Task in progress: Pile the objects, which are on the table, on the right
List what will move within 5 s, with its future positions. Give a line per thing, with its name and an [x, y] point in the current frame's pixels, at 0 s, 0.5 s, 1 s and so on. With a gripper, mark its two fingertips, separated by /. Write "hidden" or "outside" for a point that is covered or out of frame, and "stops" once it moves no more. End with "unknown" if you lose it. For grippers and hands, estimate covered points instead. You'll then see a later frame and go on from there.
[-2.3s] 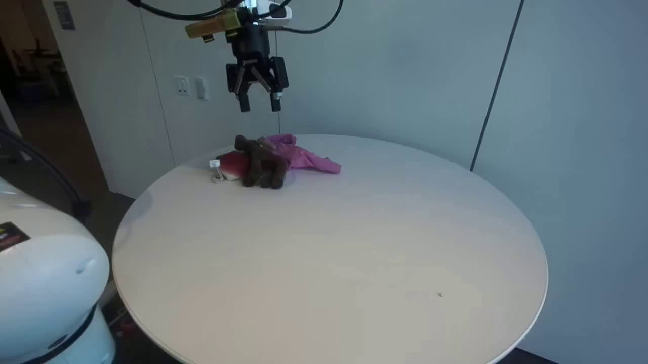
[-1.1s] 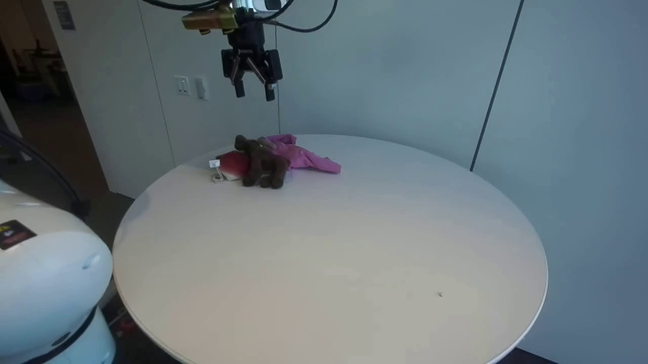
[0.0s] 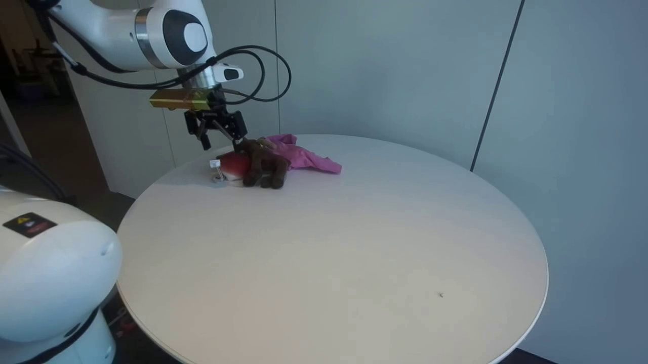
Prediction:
red plush radish with green leaves: [238, 164] [242, 165] [244, 166] [262, 146] [317, 97] [347, 140] [369, 159] [389, 166] [396, 169] [385, 196] [380, 208]
brown plush moose: [262, 163] [267, 163] [270, 164] [283, 160] [285, 157] [277, 161] stops
pink cloth: [296, 155] [299, 155] [301, 155] [309, 154] stops
gripper: [238, 151]/[209, 149] [251, 159]/[227, 157] [256, 166]/[245, 167] [269, 145]/[264, 146] [324, 93]/[319, 95] [356, 132]/[352, 134] [384, 170]/[381, 172] [391, 167]/[389, 168] [396, 167]/[395, 169] [390, 157]/[389, 164] [369, 131]/[365, 134]

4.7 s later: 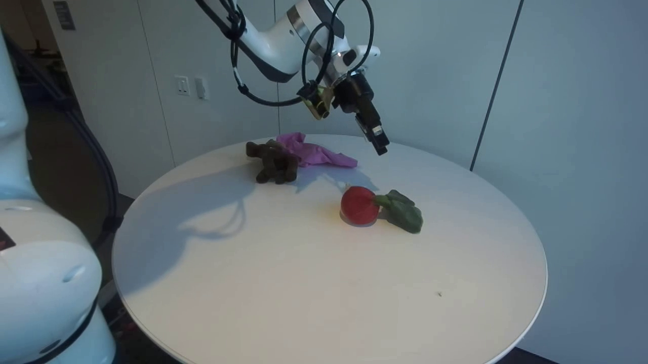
brown plush moose: [274, 163] [274, 163] [274, 163] [274, 163] [274, 163] [283, 153] [299, 137] [314, 121] [369, 98] [405, 129] [399, 171]
gripper: [386, 145]/[384, 152] [344, 116]/[340, 115] [288, 117]/[281, 110] [261, 142]/[247, 132] [276, 158]/[257, 153] [278, 165]/[263, 161] [271, 166]/[268, 164] [295, 134]/[292, 133] [365, 94]/[363, 95] [399, 128]/[397, 129] [389, 162]/[388, 164]

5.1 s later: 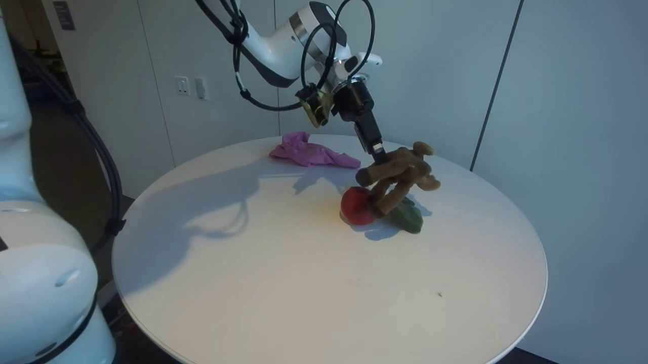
brown plush moose: [398, 177] [412, 215] stops
pink cloth: [312, 152] [312, 152] [312, 152] [312, 152] [312, 152] [311, 152] [305, 152] [311, 150] [347, 129] [410, 108] [441, 130]
gripper: [386, 163]/[385, 166] [375, 135]/[372, 140] [333, 99]/[330, 96] [278, 115]/[271, 108] [286, 139]/[272, 133] [303, 142]/[286, 137] [285, 152]/[277, 148] [290, 145]/[288, 144] [336, 102]/[334, 102] [399, 64]/[398, 65] [433, 75]/[432, 77]

